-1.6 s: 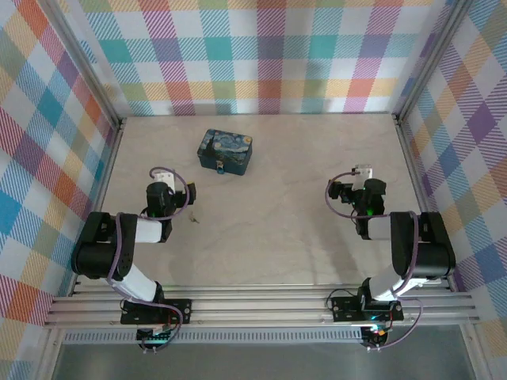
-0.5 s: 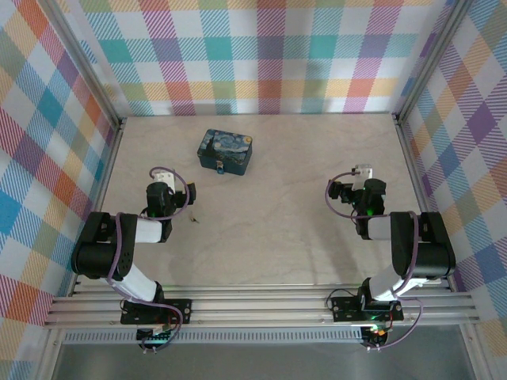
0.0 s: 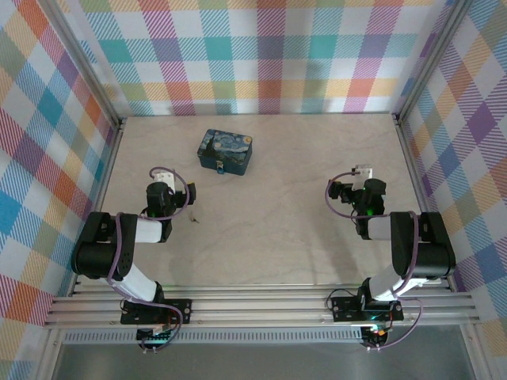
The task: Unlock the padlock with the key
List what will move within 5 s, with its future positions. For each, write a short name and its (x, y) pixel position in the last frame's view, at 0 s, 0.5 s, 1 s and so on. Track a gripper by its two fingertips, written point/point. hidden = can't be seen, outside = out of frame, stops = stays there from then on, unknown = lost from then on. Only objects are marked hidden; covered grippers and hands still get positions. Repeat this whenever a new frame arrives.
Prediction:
blue painted tin box: (225, 152) (225, 152) (225, 152) (232, 155) (250, 164) (263, 186) (265, 188) (267, 182) stops
small blue padlock: (220, 169) (220, 169) (220, 169) (229, 173) (250, 182) (267, 206) (267, 208) (267, 203) (267, 203) hidden hidden
small metal key: (193, 218) (193, 218) (193, 218) (193, 218) (193, 218) (193, 218) (193, 218) (193, 218) (193, 218) (193, 218) (201, 211)
robot's left gripper: (162, 185)/(188, 184) (162, 186)/(188, 184) (178, 144)/(198, 140) (204, 147)/(213, 143) (225, 166)/(233, 163) (228, 197)/(240, 194) (236, 197)/(246, 193) (243, 183)/(254, 178) (218, 181)/(235, 178) (179, 219)/(194, 214) (186, 223)/(197, 218)
robot's right gripper: (334, 179)/(359, 179) (334, 180)/(359, 179) (340, 152)/(364, 157) (316, 166)/(334, 176) (311, 168)/(328, 178) (286, 179)/(303, 186) (278, 186)/(289, 190) (280, 182)/(293, 186) (279, 177)/(296, 182) (250, 209)/(267, 209) (242, 210)/(259, 210)

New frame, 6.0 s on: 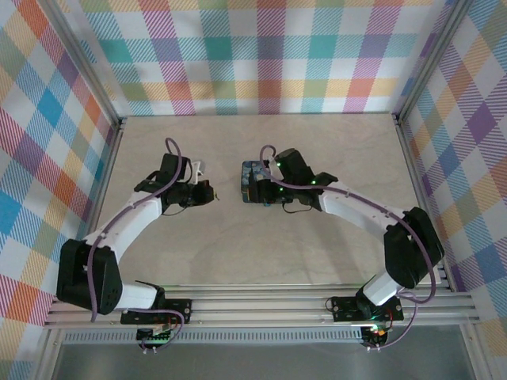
small metal key: (215, 196) (229, 188) (231, 193) (231, 195) hidden hidden hidden hidden (231, 196) (229, 188) (228, 178)
robot's left gripper: (212, 195)/(212, 195) (226, 185)/(226, 185) (228, 193)/(228, 193) (228, 195)/(228, 195) (228, 194)/(228, 194) (219, 186)/(227, 188) (227, 187)/(232, 189) (230, 190)/(233, 191) (230, 195)/(231, 195) (226, 186)/(226, 186) (225, 173)/(225, 173)
robot's right gripper: (249, 195)/(260, 195) (243, 197)/(250, 187) (236, 201)/(240, 187) (226, 206)/(226, 191) (225, 199)/(225, 198) (226, 198)/(226, 198) (227, 205)/(227, 205) (228, 204)/(228, 204) (229, 204)/(232, 195) (249, 186)/(256, 184) (242, 181)/(248, 177)

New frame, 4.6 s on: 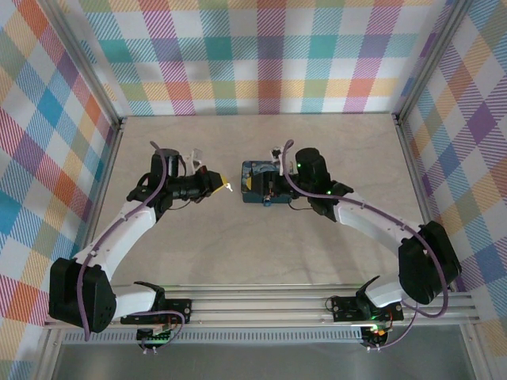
small metal key: (229, 186) (227, 176) hidden hidden hidden hidden hidden hidden (232, 188) (232, 181) (232, 172)
robot's left gripper: (226, 182)/(226, 182) (224, 171)/(224, 171) (223, 175)/(223, 175) (223, 176)/(223, 176) (221, 180)/(222, 179) (217, 181)/(225, 180) (234, 194)/(240, 199) (241, 196)/(242, 196) (229, 189)/(229, 189) (229, 172)/(229, 172) (229, 171)/(229, 170)
robot's right gripper: (247, 182)/(254, 181) (240, 186)/(247, 180) (228, 198)/(233, 186) (220, 187)/(223, 178) (223, 188)/(223, 188) (231, 203)/(231, 203) (237, 205)/(237, 205) (239, 205)/(239, 205) (248, 188)/(256, 184) (237, 174)/(242, 177) (233, 167)/(235, 169)

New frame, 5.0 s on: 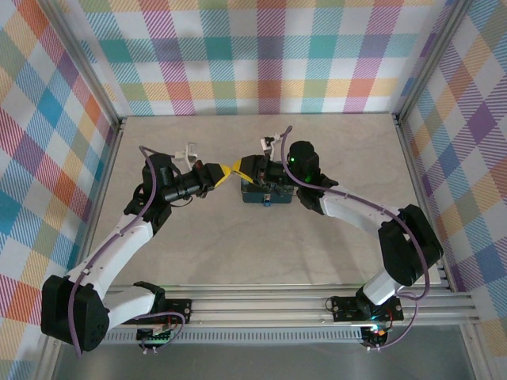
small metal key: (232, 172) (231, 170) (232, 169) (235, 169) hidden hidden hidden (248, 179) (250, 174) stops
robot's left gripper: (229, 171)/(229, 170) (227, 169)/(227, 168) (227, 168)/(227, 168) (224, 179)/(231, 173) (229, 181)/(235, 182) (243, 190)/(245, 192) (245, 188)/(246, 188) (247, 181)/(247, 181) (247, 175)/(247, 174) (249, 176)/(249, 176) (251, 178)/(251, 178)
robot's right gripper: (233, 167)/(235, 169) (231, 166)/(233, 169) (231, 168)/(231, 168) (238, 169)/(238, 169) (248, 183)/(248, 183) (248, 187)/(248, 187) (244, 179)/(250, 177) (245, 164)/(252, 169) (246, 168)/(251, 173) (251, 169)/(256, 175) (254, 171)/(254, 172)

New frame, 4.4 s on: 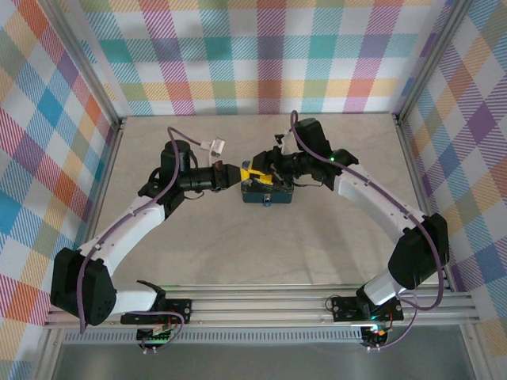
robot's left gripper: (248, 175)/(249, 175) (251, 178)/(251, 178) (250, 179)/(253, 177) (248, 179)/(252, 175) (248, 184)/(251, 180) (247, 181)/(247, 181) (244, 185)/(245, 185) (244, 185)/(244, 185) (244, 186)/(244, 186) (244, 187)/(244, 187) (239, 184)/(244, 183)
robot's right gripper: (250, 169)/(256, 175) (253, 170)/(255, 172) (252, 172)/(252, 172) (254, 174)/(254, 174) (250, 171)/(250, 171) (247, 170)/(250, 172) (247, 166)/(252, 170) (245, 171)/(249, 175) (243, 175)/(245, 177) stops

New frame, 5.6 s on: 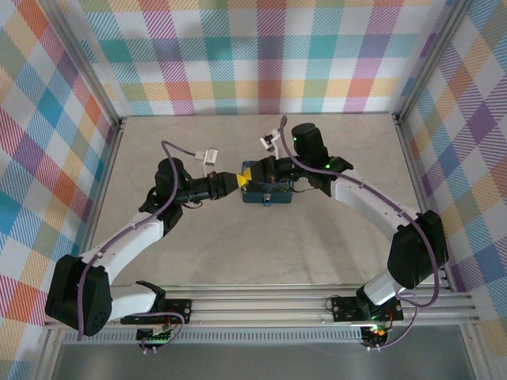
blue painted tin box: (267, 182) (267, 182) (267, 182) (267, 182) (267, 182) (267, 182) (267, 182) (267, 181) (267, 179) (266, 173) (265, 167)
small metal key: hidden hidden hidden (245, 182) (244, 191) (245, 203) (247, 216) stops
robot's left gripper: (244, 181)/(245, 180) (242, 182)/(244, 180) (242, 182)/(243, 181) (242, 182)/(242, 182) (239, 195)/(239, 195) (242, 211)/(242, 210) (245, 216)/(245, 216) stops
robot's right gripper: (244, 176)/(244, 176) (244, 178)/(244, 178) (244, 177)/(244, 177) (244, 172)/(250, 175) (255, 171)/(265, 177) (265, 179)/(277, 185) (262, 195)/(274, 201) (257, 199)/(270, 203) (258, 197)/(270, 200) (259, 194)/(269, 196) (262, 192)/(263, 192)

